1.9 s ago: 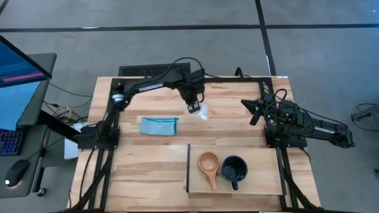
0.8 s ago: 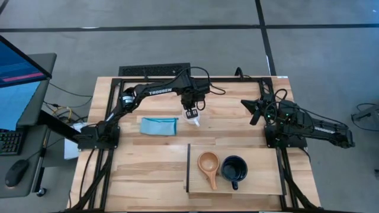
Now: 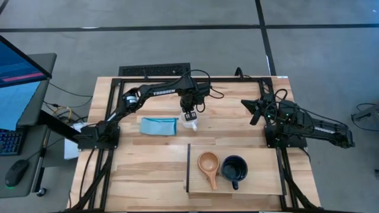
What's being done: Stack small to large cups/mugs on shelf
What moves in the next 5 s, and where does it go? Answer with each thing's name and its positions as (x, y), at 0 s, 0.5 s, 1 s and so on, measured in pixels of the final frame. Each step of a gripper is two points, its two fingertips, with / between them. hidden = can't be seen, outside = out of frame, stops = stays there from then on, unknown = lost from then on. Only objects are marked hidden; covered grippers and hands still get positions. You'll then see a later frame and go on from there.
robot's left gripper: (186, 112)/(186, 112) (187, 112)/(188, 114) (187, 112)/(188, 116) (190, 103)/(191, 108) (189, 80)/(192, 85) (179, 74)/(182, 80) (158, 87)/(160, 93) (156, 93)/(158, 98) (158, 95)/(160, 100) stops
robot's right gripper: (241, 101)/(242, 101) (241, 101)/(242, 101) (241, 101)/(242, 101) (241, 101)/(242, 101) (241, 102)/(241, 101) (241, 102)/(241, 102) (238, 103)/(238, 103) (220, 99)/(220, 98) (202, 93)/(203, 92) (194, 96)/(194, 93) (194, 99)/(194, 91)

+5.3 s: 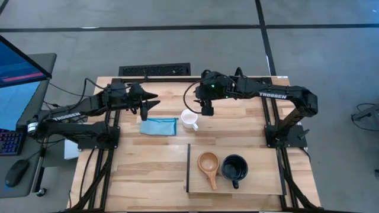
white mug: (189, 120) (189, 120) (189, 120) (190, 120) (190, 120) (191, 120) (193, 119) (195, 115) (201, 111) (214, 109) (226, 113)
robot's right gripper: (194, 101)/(194, 92) (189, 110)/(188, 104) (186, 115)/(184, 110) (187, 112)/(185, 107) (188, 111)/(186, 107) (188, 112)/(187, 108) (188, 110)/(188, 110) (192, 109)/(192, 109) (200, 100)/(200, 100) (215, 99)/(215, 99) (230, 101)/(230, 101)

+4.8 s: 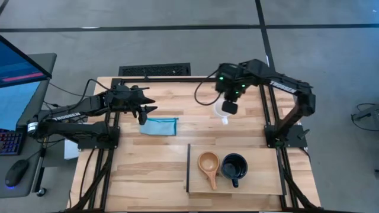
white mug: (223, 109) (231, 119) (241, 137) (253, 161) (263, 172) (263, 170) (264, 167) (263, 169) (261, 169) (261, 170) (262, 172)
robot's left gripper: (156, 101)/(157, 107) (156, 102)/(157, 107) (156, 102)/(158, 107) (156, 102)/(158, 107) (156, 101)/(158, 106) (157, 101)/(159, 105) (165, 102)/(167, 106) stops
robot's right gripper: (225, 100)/(225, 100) (236, 107)/(236, 107) (248, 125)/(248, 125) (262, 149)/(262, 149) (272, 160)/(272, 160) (275, 157)/(275, 157) (271, 156)/(271, 156) (269, 157)/(269, 157) (266, 157)/(266, 157) (266, 158)/(266, 158) (266, 161)/(266, 160)

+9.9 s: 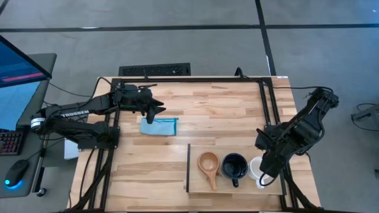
robot's left gripper: (164, 104)/(166, 108) (164, 105)/(166, 109) (165, 103)/(167, 108) (158, 94)/(159, 100) (136, 93)/(138, 99) (137, 101)/(139, 105) (143, 105)/(144, 110) (143, 105)/(144, 110) (143, 102)/(145, 106) (142, 99)/(145, 103) (142, 99)/(145, 103)
robot's right gripper: (263, 162)/(265, 157) (264, 160)/(266, 154) (253, 137)/(254, 132) (239, 100)/(240, 95) (243, 95)/(245, 90) (245, 97)/(246, 97) (245, 101)/(245, 101) (243, 104)/(243, 104) (243, 99)/(243, 99) (244, 97)/(244, 97) (245, 96)/(245, 96)

